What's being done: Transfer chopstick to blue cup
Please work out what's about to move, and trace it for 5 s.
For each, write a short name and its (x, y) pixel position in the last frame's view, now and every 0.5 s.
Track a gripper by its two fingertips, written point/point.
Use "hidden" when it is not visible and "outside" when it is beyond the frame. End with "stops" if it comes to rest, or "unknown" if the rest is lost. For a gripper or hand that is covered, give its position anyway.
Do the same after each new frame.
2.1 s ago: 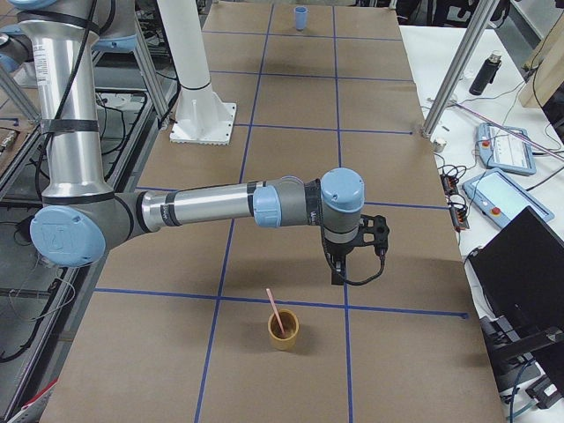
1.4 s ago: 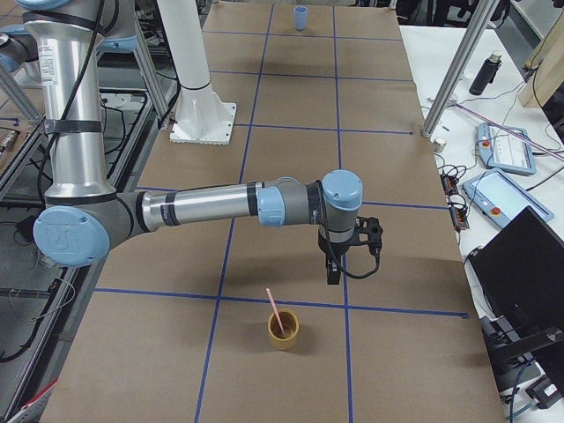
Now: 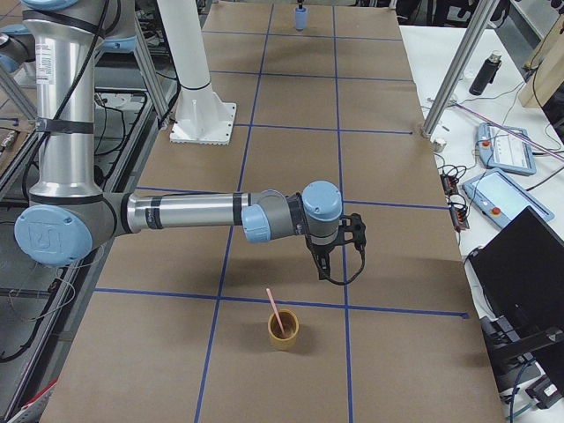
blue cup: (300, 18) (300, 18) (301, 19) (301, 19) (305, 21) (316, 27) (326, 41) (330, 72) (330, 98) (322, 111) (317, 119)
robot's left gripper: (304, 9)/(302, 15) (300, 10)/(299, 16) (302, 11)/(300, 17) (303, 14)/(303, 17) (306, 18)/(306, 18) (321, 15)/(321, 15) (324, 37)/(325, 37) (329, 68)/(329, 68) (333, 91)/(333, 92) (322, 106)/(322, 106) (318, 113)/(318, 114)

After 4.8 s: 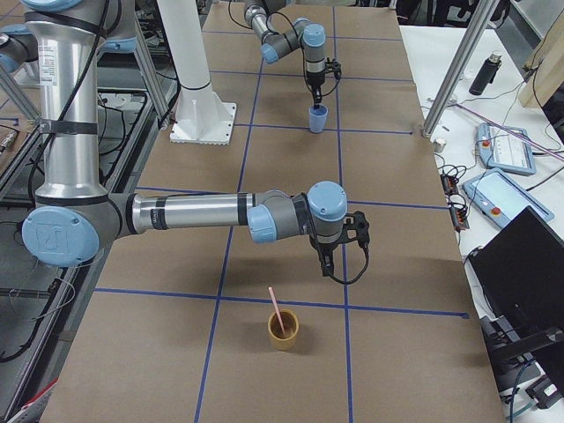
robot's left gripper: (318, 111)/(318, 112) (317, 114)/(318, 115) (317, 108)/(318, 115) (316, 97)/(319, 107) (319, 92)/(322, 101) stops
robot's right gripper: (322, 241)/(326, 270) (322, 241)/(326, 270) (321, 241)/(326, 270) (324, 244)/(328, 273) (317, 269)/(318, 301) (290, 282)/(280, 314) (281, 284)/(263, 313) (278, 292)/(258, 321) (284, 281)/(264, 308) (281, 282)/(263, 307) (277, 290)/(262, 310)

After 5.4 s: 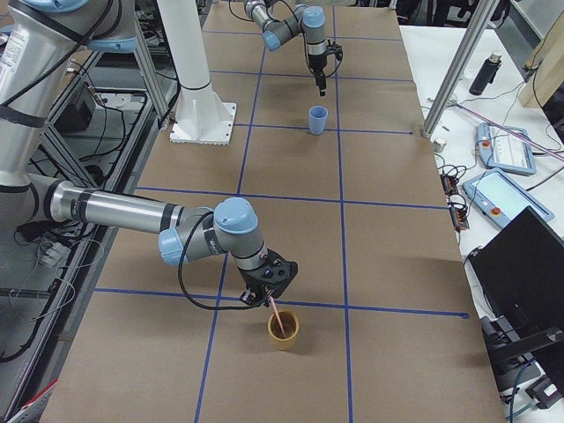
pink chopstick: (278, 315) (280, 313) (277, 305) (274, 297) (279, 279) (290, 254) (307, 207) (325, 157) (333, 115) (323, 95) (321, 94)
robot's left gripper: (320, 91)/(323, 100) (320, 91)/(323, 100) (319, 91)/(323, 101) (319, 92)/(323, 101) (319, 92)/(322, 102) (320, 91)/(323, 101) (326, 85)/(328, 93) (333, 67)/(333, 75) (336, 54)/(335, 62) stops
robot's right gripper: (274, 297)/(267, 306) (273, 299)/(271, 302) (272, 293)/(270, 295) (263, 277)/(261, 280) (257, 267)/(255, 270) (274, 235)/(272, 237) (321, 182)/(320, 185) (339, 132)/(338, 134) (327, 93)/(326, 95) (318, 74)/(317, 76) (319, 72)/(318, 74)

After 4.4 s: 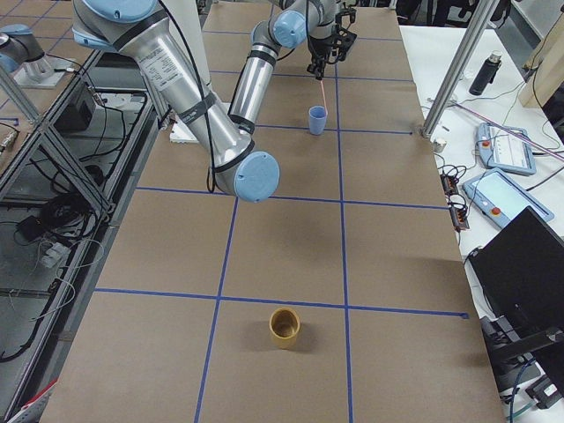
pink chopstick: (323, 95) (322, 94) (320, 93) (318, 101) (316, 109) (314, 116) stops
robot's left gripper: (336, 53)/(335, 61) (334, 53)/(333, 61) (334, 54)/(333, 62) (334, 54)/(333, 62) (334, 54)/(333, 62) (334, 53)/(334, 61) (338, 46)/(337, 54) (344, 28)/(340, 36) (345, 12)/(342, 19) (345, 9)/(342, 16) (340, 11)/(338, 19)
robot's right gripper: (318, 76)/(317, 78) (320, 72)/(319, 74) (318, 77)/(317, 79) (318, 84)/(317, 85) (318, 85)/(315, 88) (326, 76)/(315, 90) (341, 94)/(328, 113) (348, 155)/(342, 177) (348, 198)/(348, 222) (349, 216)/(351, 241) (351, 214)/(352, 240)

